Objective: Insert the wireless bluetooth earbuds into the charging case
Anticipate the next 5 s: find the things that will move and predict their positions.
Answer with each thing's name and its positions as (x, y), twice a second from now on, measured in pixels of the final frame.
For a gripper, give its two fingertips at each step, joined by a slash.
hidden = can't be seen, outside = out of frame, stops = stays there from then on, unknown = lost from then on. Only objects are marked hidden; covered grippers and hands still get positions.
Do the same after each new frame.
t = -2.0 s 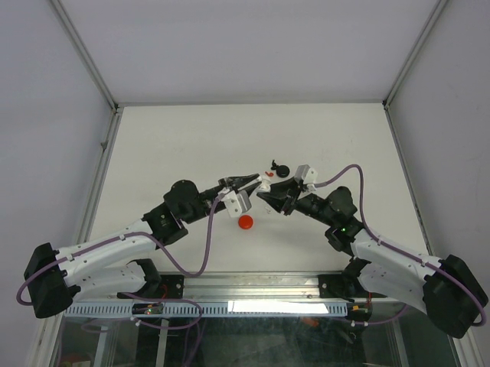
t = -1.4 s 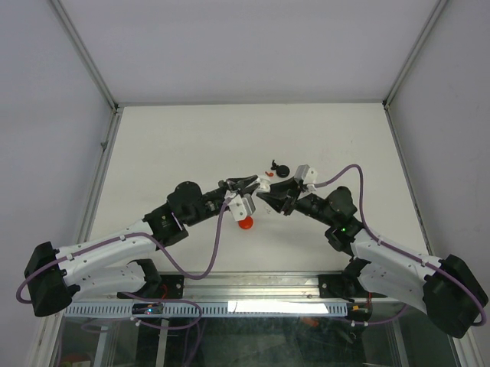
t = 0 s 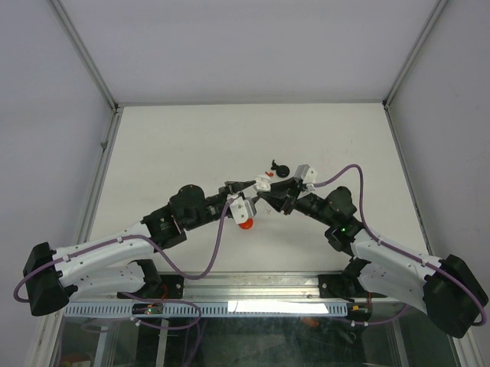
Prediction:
white charging case: (263, 183) (263, 183) (264, 181) (265, 181) (283, 176) (303, 184) (309, 184) (309, 184) (306, 185) stops
white earbud: (269, 210) (269, 210) (269, 210) (269, 210) (269, 210) hidden hidden hidden hidden hidden (256, 203)
robot's left gripper: (256, 182)/(260, 195) (251, 174)/(261, 191) (247, 169)/(259, 183) (242, 167)/(255, 180) (240, 176)/(259, 189) (253, 194)/(272, 203) (254, 204)/(274, 213) (249, 202)/(265, 209) (231, 197)/(247, 202) (235, 193)/(252, 196) (240, 190)/(257, 194)
robot's right gripper: (258, 191)/(260, 186) (258, 189)/(261, 185) (259, 188)/(262, 184) (259, 188)/(262, 184) (278, 183)/(282, 179) (297, 190)/(302, 188) (302, 190)/(307, 188) (302, 190)/(307, 189) stops

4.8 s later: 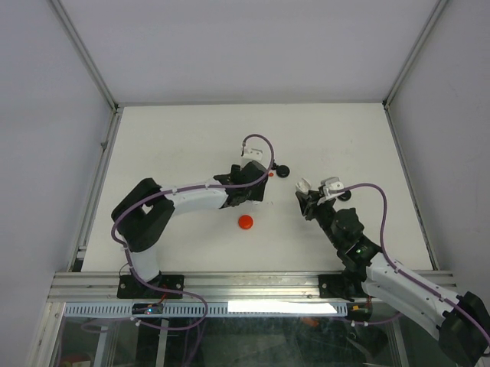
white charging case: (303, 186) (304, 185) (304, 185) (303, 186) (303, 186) (302, 187) (300, 188) (293, 188) (279, 184) (271, 184) (266, 183)
white earbud: (256, 203) hidden hidden hidden hidden hidden hidden hidden hidden hidden (267, 179)
robot's left gripper: (242, 188)/(258, 191) (240, 193)/(257, 198) (244, 197)/(259, 204) (244, 197)/(257, 202) (248, 198)/(257, 202) (251, 201)/(256, 203) (251, 201)/(255, 203) (248, 180)/(251, 182) (249, 167)/(253, 170) (261, 174)/(264, 178) (267, 178)/(269, 183)
robot's right gripper: (297, 192)/(302, 190) (298, 191)/(303, 189) (298, 191)/(303, 189) (297, 192)/(302, 190) (297, 192)/(302, 190) (296, 193)/(301, 191) (295, 193)/(300, 191) (288, 195)/(293, 192) (274, 192)/(278, 188) (263, 194)/(266, 190) (259, 190)/(262, 185)

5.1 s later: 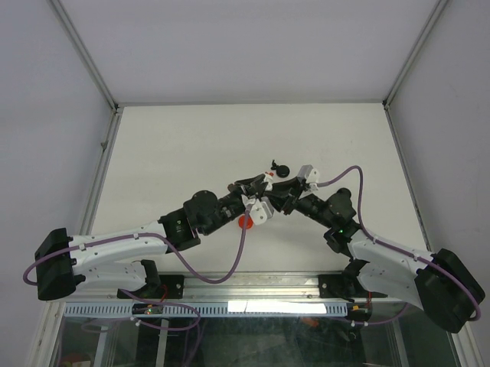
robot's left gripper: (266, 177)/(268, 181) (266, 178)/(268, 182) (267, 179)/(269, 183) (265, 181)/(267, 185) (265, 183)/(266, 187) (264, 186)/(266, 193) (263, 180)/(269, 196) (248, 171)/(263, 184) (240, 170)/(258, 181) (244, 171)/(263, 183) (248, 167)/(269, 181)

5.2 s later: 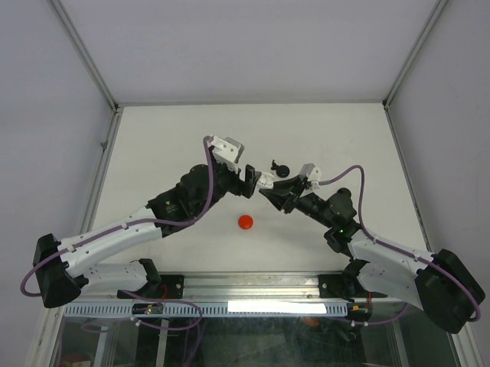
white charging case: (266, 181) (261, 186) (258, 186) (258, 188) (268, 187) hidden hidden hidden hidden (330, 198) (330, 198)
robot's left gripper: (238, 160)/(260, 172) (240, 163)/(255, 171) (254, 178)/(261, 185) (257, 180)/(260, 187) (243, 171)/(254, 179) (204, 169)/(229, 170) (180, 167)/(207, 165) (173, 168)/(200, 164) (179, 171)/(204, 166) (187, 183)/(211, 177) (195, 202)/(216, 194)
robot's right gripper: (260, 187)/(263, 183) (257, 193)/(259, 188) (252, 193)/(254, 188) (252, 194)/(254, 189) (261, 194)/(263, 191) (293, 195)/(297, 195) (319, 202)/(322, 204) (324, 195)/(335, 205) (306, 201)/(322, 208) (264, 223)/(281, 216) (244, 233)/(257, 219)

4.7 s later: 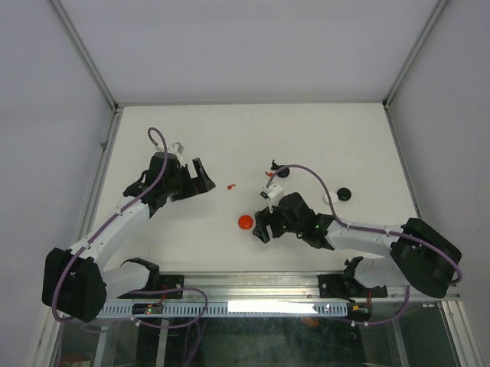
red charging case: (245, 222) (243, 222) (241, 221) (241, 219) (241, 215) (241, 210) (241, 205) (241, 200) (241, 195) (242, 193) (245, 198)
robot's left gripper: (191, 192)/(214, 185) (199, 207)/(219, 197) (203, 210)/(221, 199) (209, 212)/(226, 201) (220, 211)/(233, 202) (231, 208)/(240, 203) (235, 204)/(241, 200) (238, 204)/(240, 202) (237, 194)/(240, 195) (238, 191)/(240, 194) (243, 195)/(244, 200)
robot's right gripper: (253, 232)/(267, 220) (239, 238)/(252, 224) (241, 230)/(252, 216) (239, 227)/(247, 217) (239, 218)/(247, 209) (237, 212)/(246, 202) (237, 211)/(246, 201) (237, 210)/(246, 200) (243, 203)/(256, 190) (249, 209)/(256, 194) (247, 212)/(251, 199)

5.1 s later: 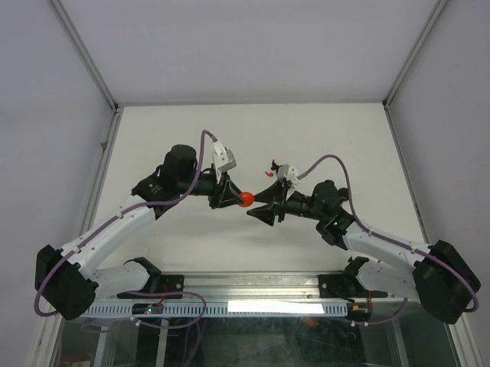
red charging case: (246, 199) (249, 201) (251, 204) stops
robot's left gripper: (243, 196)/(245, 201) (246, 199)/(247, 204) (247, 200)/(248, 205) (251, 203)/(251, 208) (251, 203)/(251, 208) (250, 202)/(251, 207) (250, 202)/(250, 207) (249, 199)/(250, 207) (248, 192)/(251, 209) (249, 192)/(253, 207) (248, 189)/(253, 202)

